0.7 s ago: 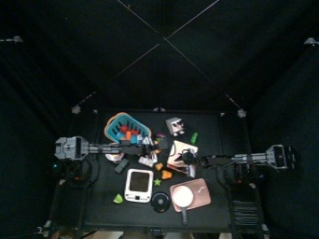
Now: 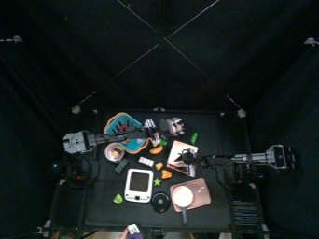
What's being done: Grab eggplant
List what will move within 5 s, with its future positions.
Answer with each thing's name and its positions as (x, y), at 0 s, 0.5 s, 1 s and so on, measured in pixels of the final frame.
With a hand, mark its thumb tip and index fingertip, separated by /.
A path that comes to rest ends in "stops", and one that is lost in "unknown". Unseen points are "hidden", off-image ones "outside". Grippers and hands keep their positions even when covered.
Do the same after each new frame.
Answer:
human hand: (123, 237)/(127, 229) (123, 236)/(128, 227) (123, 235)/(128, 225) (124, 234)/(129, 224) (123, 234)/(129, 224) (124, 233)/(129, 223) stops

